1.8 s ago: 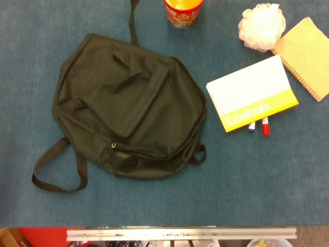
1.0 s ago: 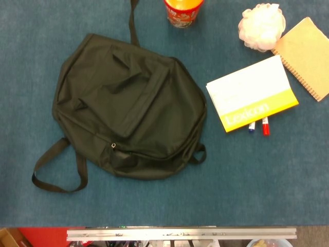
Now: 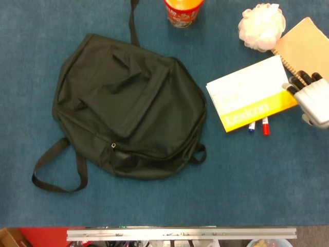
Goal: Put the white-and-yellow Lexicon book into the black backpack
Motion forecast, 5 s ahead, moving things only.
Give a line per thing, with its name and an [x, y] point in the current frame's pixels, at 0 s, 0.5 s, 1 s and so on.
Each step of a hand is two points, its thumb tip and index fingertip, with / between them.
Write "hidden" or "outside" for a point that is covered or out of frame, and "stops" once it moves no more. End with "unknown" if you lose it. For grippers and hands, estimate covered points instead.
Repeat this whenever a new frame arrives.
white-and-yellow Lexicon book: [252, 94] [252, 94] [251, 93] [239, 90] [235, 86] [234, 83] [238, 70] [258, 56] [293, 36] [304, 32] [309, 32]
left robot hand: outside outside outside outside outside outside outside [21, 153]/[34, 122] [66, 162]/[88, 136] [102, 165]/[134, 135] [129, 167]/[163, 136]
right robot hand: [303, 116]/[283, 86] [293, 109]/[275, 86] [283, 103]/[267, 85] [272, 96]/[260, 83] [269, 88]/[260, 77] [268, 84]/[260, 73] [273, 79]/[269, 68] [298, 69]/[298, 57] outside outside outside

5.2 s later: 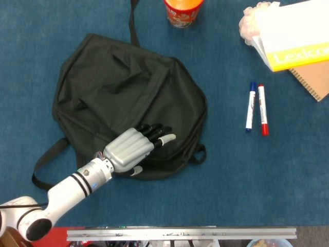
white-and-yellow Lexicon book: [310, 32] [315, 31] [317, 30] [319, 29] [298, 45] [256, 75] [240, 90] [249, 93] [240, 99] [201, 103] [167, 107]
left robot hand: [141, 168]/[175, 136] [149, 160]/[175, 130] [158, 150]/[174, 127] [160, 128]/[166, 119] [153, 117]/[155, 110] [142, 113]/[144, 106] [134, 105]/[136, 97] [131, 101]/[132, 92] [128, 94]/[128, 85] [132, 97]/[132, 87] [131, 99]/[132, 90]
right robot hand: outside outside outside outside outside [286, 99]/[288, 93] [278, 108]/[280, 103] [286, 116]/[289, 110] [274, 121]/[277, 116] [233, 123]/[234, 118] [200, 123]/[198, 117]

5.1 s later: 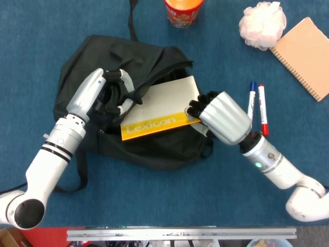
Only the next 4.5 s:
white-and-yellow Lexicon book: [158, 108] [145, 107] [140, 105] [144, 106] [146, 110] [147, 116] stops
left robot hand: [131, 100]/[132, 91] [126, 99]/[127, 90] [122, 99]/[122, 90] [118, 99]/[118, 90] [115, 99]/[115, 90] [113, 100]/[113, 90] [121, 128]/[130, 101] [112, 129]/[127, 91] [72, 111]/[82, 76] [33, 105]/[40, 75]
right robot hand: [191, 123]/[189, 117] [177, 121]/[176, 115] [171, 118]/[169, 113] [177, 113]/[175, 107] [191, 114]/[178, 98] [205, 115]/[180, 89] [264, 105]/[241, 74] [294, 94]/[278, 57] outside outside

